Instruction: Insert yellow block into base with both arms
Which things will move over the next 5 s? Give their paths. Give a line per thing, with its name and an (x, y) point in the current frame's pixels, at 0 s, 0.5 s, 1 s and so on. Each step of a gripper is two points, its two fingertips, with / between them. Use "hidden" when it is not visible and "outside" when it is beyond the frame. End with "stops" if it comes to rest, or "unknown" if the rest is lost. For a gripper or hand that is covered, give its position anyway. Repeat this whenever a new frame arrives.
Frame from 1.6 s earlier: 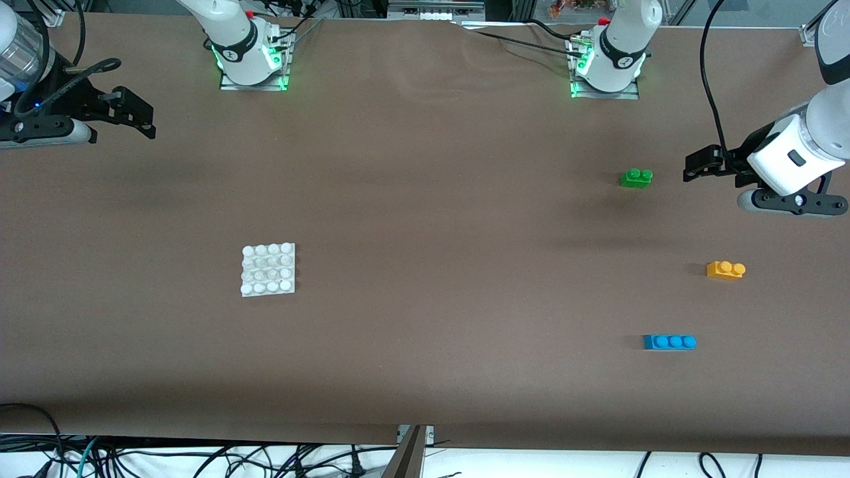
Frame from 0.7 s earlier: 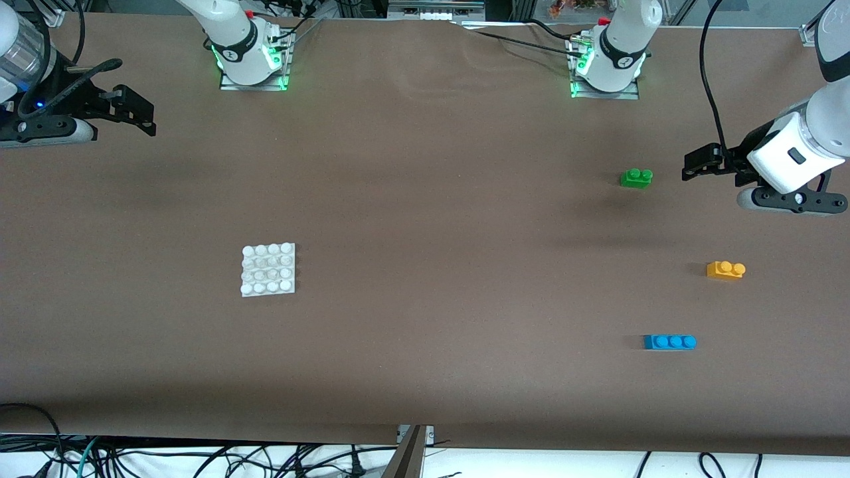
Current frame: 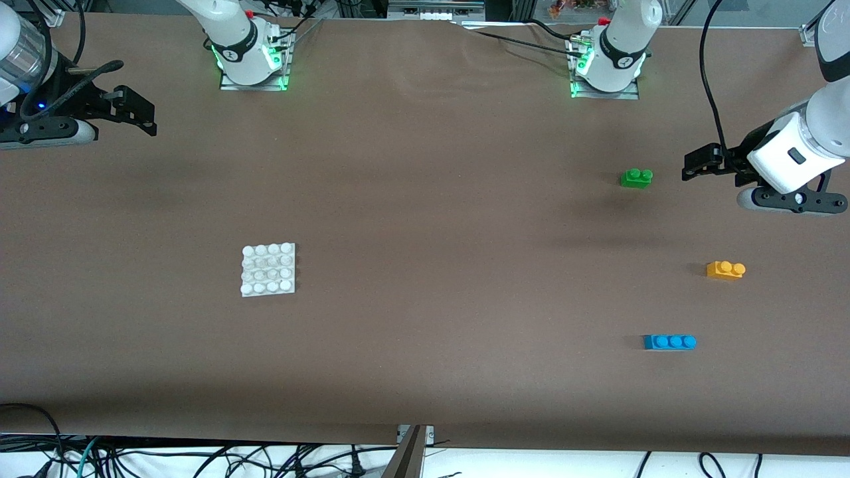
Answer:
robot's right gripper: (99, 135)/(152, 131) (99, 136)/(152, 131) (99, 136)/(152, 132) (100, 136)/(153, 133) (100, 137)/(153, 133) (100, 137)/(153, 133) (102, 138)/(154, 134) (156, 206)/(200, 203) (202, 250)/(239, 248) (226, 267)/(259, 266) (236, 271)/(269, 270)

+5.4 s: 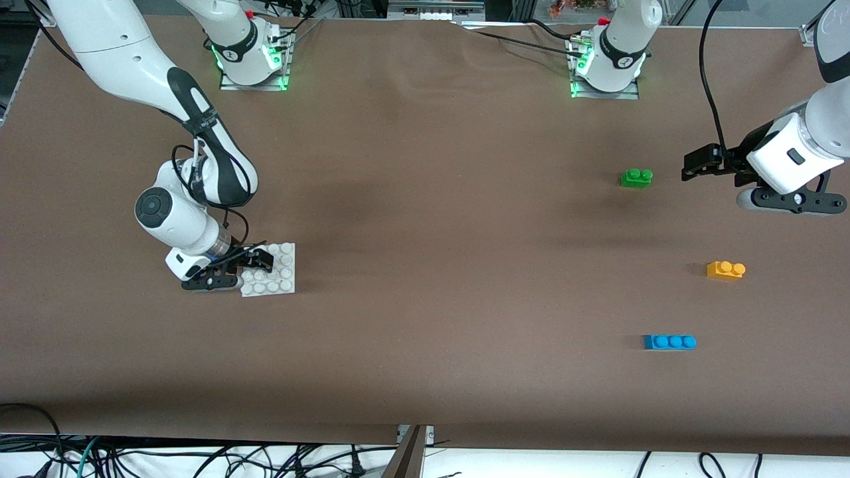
white studded base plate: (268, 270) (269, 270) (270, 271) (278, 272) (322, 272) (376, 265) (412, 258) (443, 255) (462, 251) stops
robot's right gripper: (236, 272)/(268, 270) (240, 273)/(267, 270) (241, 274)/(264, 272) (250, 277)/(273, 275) (296, 274)/(318, 274) (352, 264)/(373, 265) (386, 257)/(408, 256) (420, 257)/(443, 256) (442, 251)/(465, 249) (437, 249)/(467, 249) (439, 241)/(475, 245)

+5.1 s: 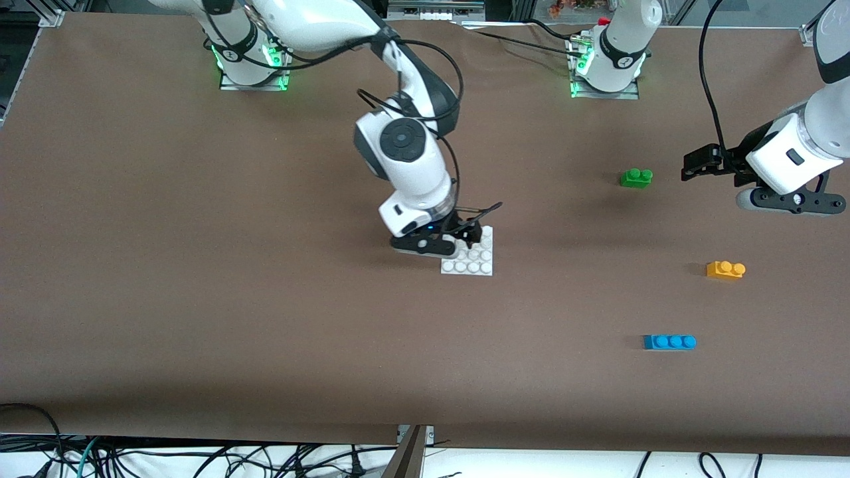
yellow block: (725, 270) (725, 270) (725, 270) (725, 270) (725, 270) (725, 270) (724, 270) (716, 267) (702, 262) (683, 257) (584, 243)
robot's left gripper: (684, 175)/(734, 180) (684, 175)/(733, 180) (702, 202)/(753, 205) (750, 249)/(796, 255) (734, 270)/(774, 276) (710, 267)/(746, 273) (713, 269)/(743, 274) (717, 270)/(741, 275) (722, 265)/(748, 272) (676, 257)/(704, 263) (569, 237)/(595, 245)
robot's right gripper: (434, 240)/(470, 244) (262, 249)/(304, 255) (149, 192)/(195, 194) (130, 180)/(178, 181) (108, 160)/(160, 160) (103, 155)/(155, 156) (80, 149)/(133, 152) stops

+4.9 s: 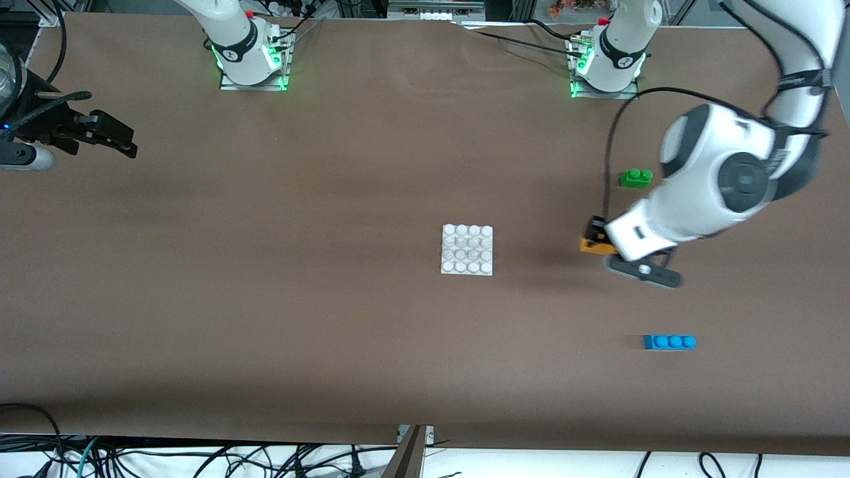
yellow block: (600, 244) (509, 239) hidden hidden hidden hidden hidden hidden hidden (469, 240) (469, 240)
robot's left gripper: (589, 242)/(616, 250) (496, 239)/(521, 244) (466, 246)/(490, 251) (460, 244)/(484, 249) (460, 241)/(483, 245) (459, 239)/(481, 244) (457, 241)/(479, 245) (451, 239)/(486, 246) (465, 234)/(503, 240) (554, 233)/(601, 234) (654, 180)/(709, 182)

